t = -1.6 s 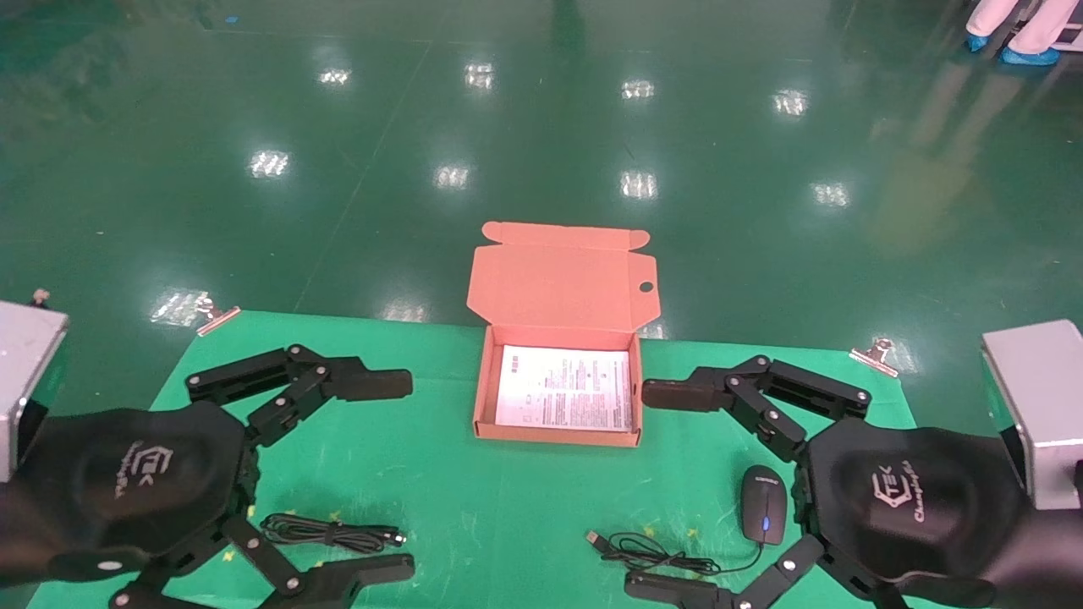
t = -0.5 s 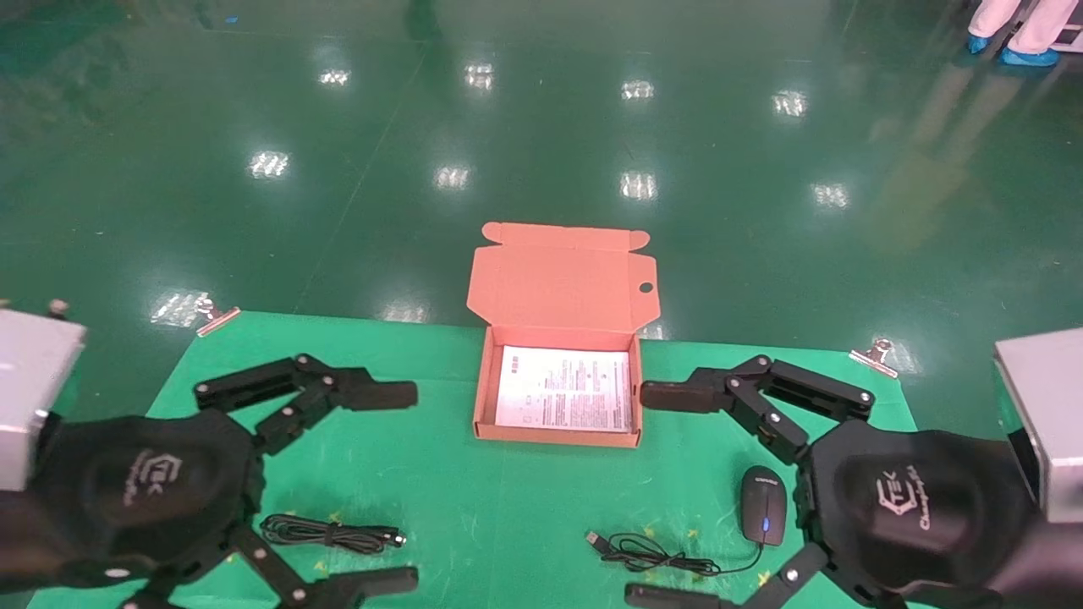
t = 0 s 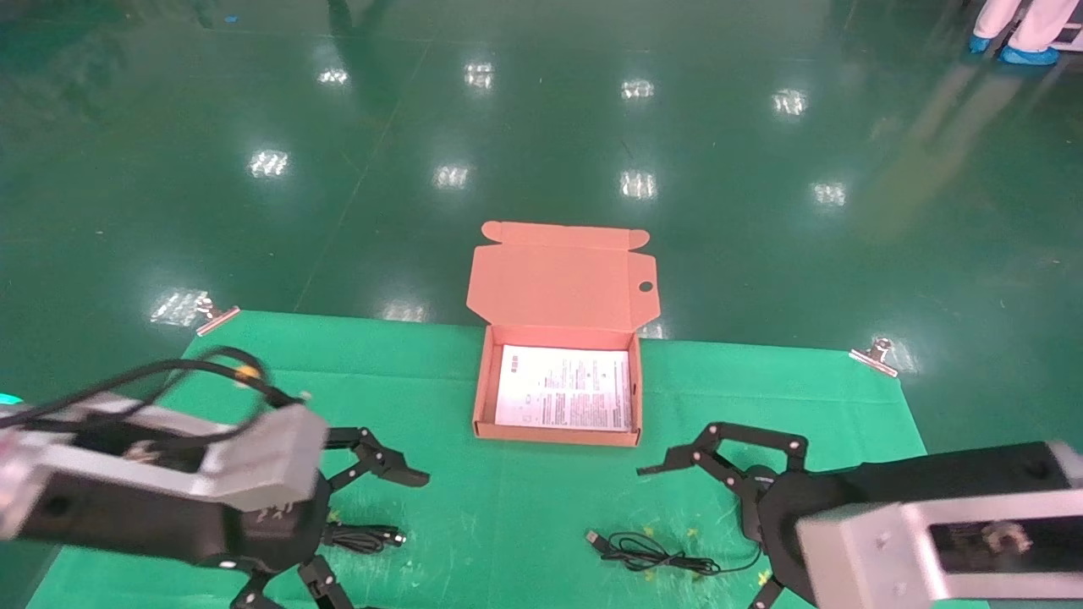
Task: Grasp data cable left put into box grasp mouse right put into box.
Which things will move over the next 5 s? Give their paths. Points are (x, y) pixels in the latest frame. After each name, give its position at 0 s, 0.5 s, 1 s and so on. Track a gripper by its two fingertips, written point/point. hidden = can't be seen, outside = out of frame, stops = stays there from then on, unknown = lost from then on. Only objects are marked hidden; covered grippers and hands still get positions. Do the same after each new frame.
black coiled data cable: (332, 533) (332, 533) (332, 533) (332, 533) (332, 533) (332, 533) (332, 535) (334, 540) (339, 494) (350, 370) (408, 208)
black wired mouse: (763, 504) (763, 504) (763, 504) (763, 504) (763, 504) (763, 504) (763, 504) (763, 504) (765, 475) (769, 402) (640, 208)
robot's left gripper: outside/(425, 501) (321, 602)/(356, 515) (324, 585)/(348, 509) (328, 589)/(345, 518) (318, 585)/(331, 517) (316, 581)/(326, 518) (320, 574)/(328, 526) (325, 562)/(328, 539) (327, 539)/(328, 532) (347, 381)/(348, 374) (401, 215)/(401, 207)
robot's right gripper: outside/(653, 493) (734, 599)/(683, 520) outside/(682, 543) outside/(671, 551) (694, 605)/(672, 535) (692, 597)/(673, 529) (688, 591)/(672, 536) (681, 578)/(673, 551) (682, 552)/(680, 544) (729, 336)/(730, 331) (650, 124)/(652, 118)

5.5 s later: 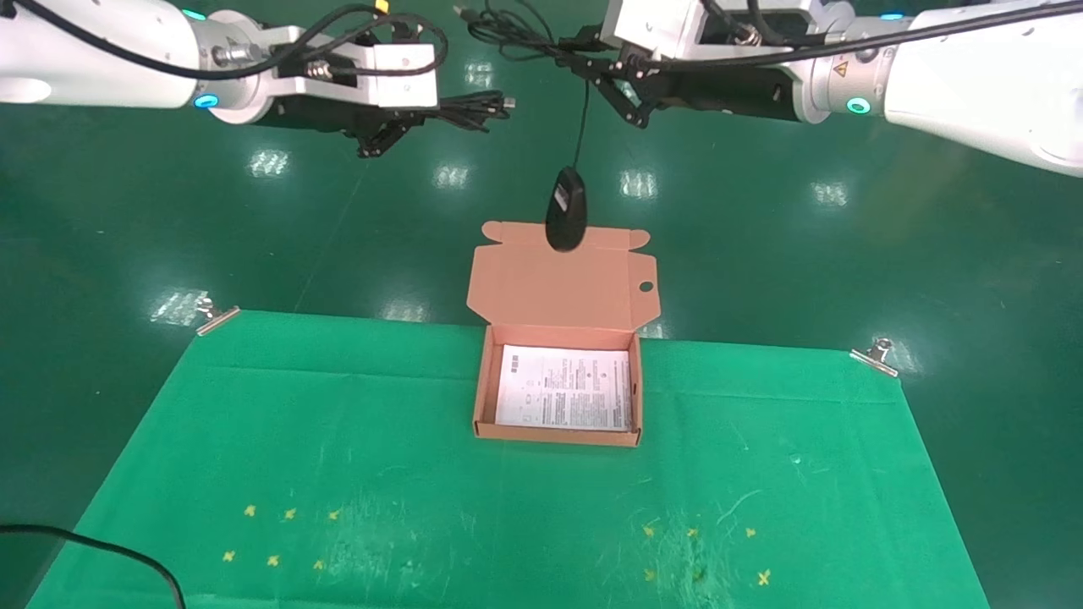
black coiled data cable: (428, 108) (387, 189) (344, 246) (336, 258) (338, 259) (382, 275) (489, 317) (532, 342) (559, 364) (577, 381) (582, 389)
black wired mouse: (567, 210) (580, 244) (548, 306) (541, 353) (541, 397) (544, 408) stops
robot's left gripper: (415, 131)/(415, 122) (389, 183)/(389, 175) (338, 251)/(338, 244) (320, 267)/(320, 259) (319, 267)/(320, 260) (358, 276)/(358, 269) (482, 317)/(482, 310) (541, 364)/(542, 358) (560, 381)/(561, 375) (560, 383)/(562, 373) (548, 335)/(551, 311)
robot's right gripper: (572, 67)/(574, 60) (554, 110)/(556, 104) (528, 222)/(528, 217) (520, 297)/(521, 293) (552, 348)/(553, 344) (567, 361)/(568, 355) (654, 326)/(662, 303) (736, 297)/(759, 244) (761, 293)/(791, 229) (762, 294)/(791, 229) (767, 258)/(799, 190)

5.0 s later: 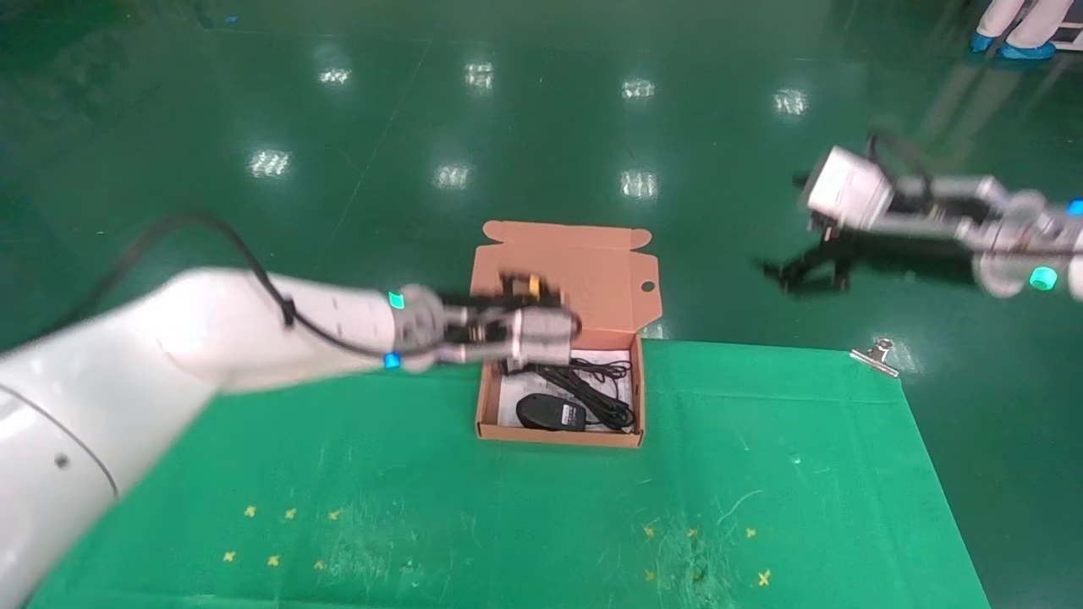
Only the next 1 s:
robot's left gripper: (548, 335)/(551, 311) (532, 277)/(534, 228) (545, 341)/(530, 273)
robot's right gripper: (767, 258)/(799, 190) (775, 226)/(807, 150) (708, 297)/(739, 225)

